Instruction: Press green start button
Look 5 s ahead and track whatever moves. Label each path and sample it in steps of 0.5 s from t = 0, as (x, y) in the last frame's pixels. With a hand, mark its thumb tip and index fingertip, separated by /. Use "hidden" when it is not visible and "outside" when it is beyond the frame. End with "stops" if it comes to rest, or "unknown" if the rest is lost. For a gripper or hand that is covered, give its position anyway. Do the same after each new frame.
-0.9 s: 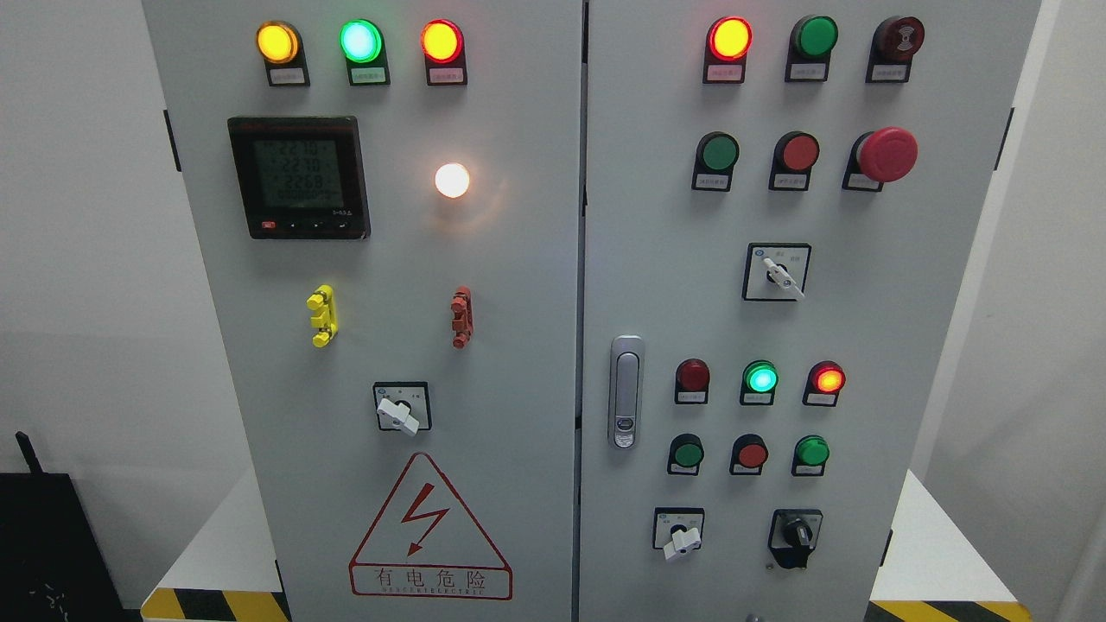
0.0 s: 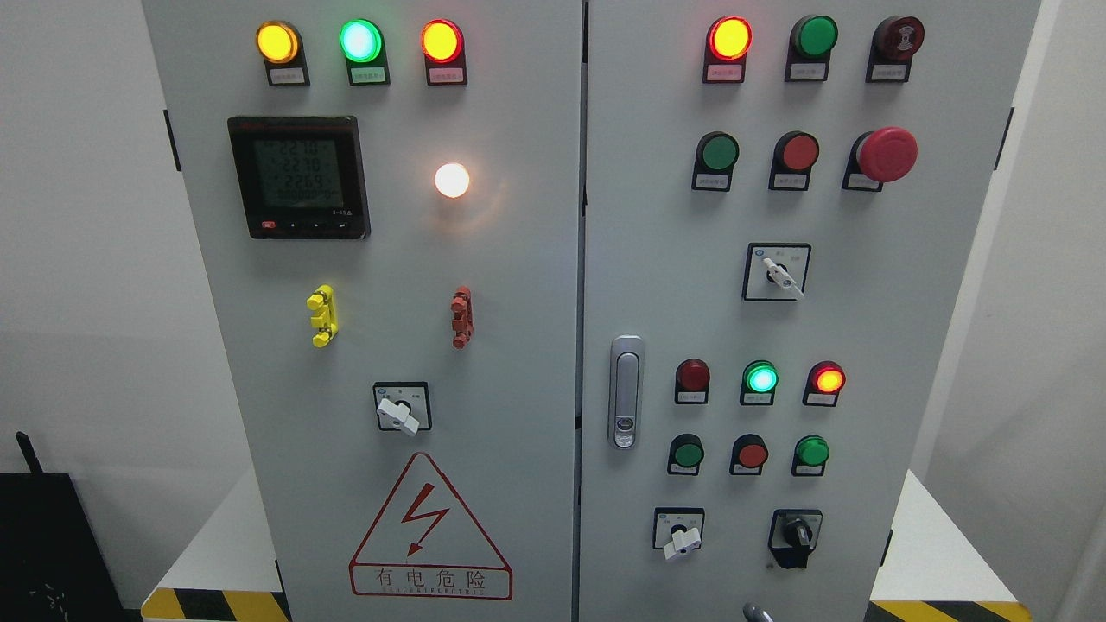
right robot hand: (712, 620)/(748, 608) (710, 620)/(751, 563) (698, 620)/(739, 528) (684, 608)/(731, 503) (679, 594)/(717, 491) (667, 572)/(700, 475) (665, 558)/(695, 464) (662, 552)/(692, 460) stops

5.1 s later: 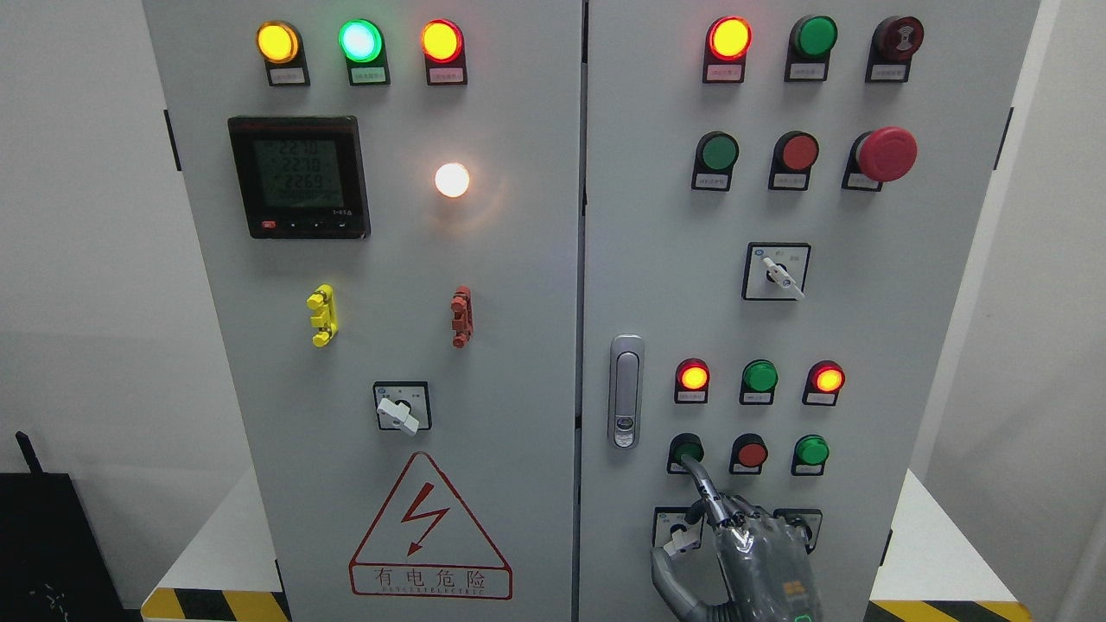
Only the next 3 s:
right robot hand: (658, 549)/(684, 458) (668, 558)/(696, 469) (693, 579)/(723, 492) (719, 596)/(753, 509) (726, 620)/(757, 532) (719, 620)/(749, 539) (717, 620)/(747, 541)

